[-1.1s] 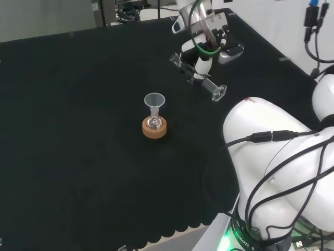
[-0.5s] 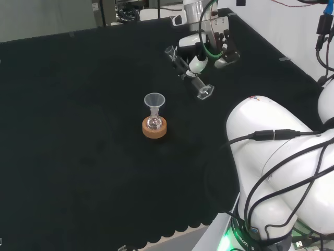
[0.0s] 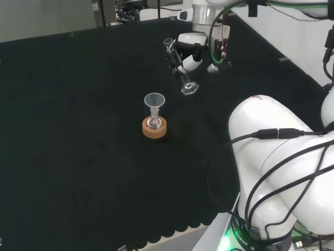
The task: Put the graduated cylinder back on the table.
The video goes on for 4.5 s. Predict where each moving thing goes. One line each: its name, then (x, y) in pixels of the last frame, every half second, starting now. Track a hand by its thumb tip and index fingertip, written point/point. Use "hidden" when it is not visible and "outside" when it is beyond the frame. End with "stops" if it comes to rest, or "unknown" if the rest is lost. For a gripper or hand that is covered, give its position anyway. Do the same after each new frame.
clear graduated cylinder: (179, 65) (180, 66) (178, 68) (174, 72) stops
five-fingered robot hand: (174, 70)/(169, 59) (173, 70)/(172, 58) (172, 72)/(171, 60) (168, 76)/(166, 64) (168, 77)/(166, 66) (169, 77)/(165, 68) (170, 79)/(163, 67) (171, 75)/(166, 58) (178, 68)/(174, 48) (185, 61)/(182, 40)

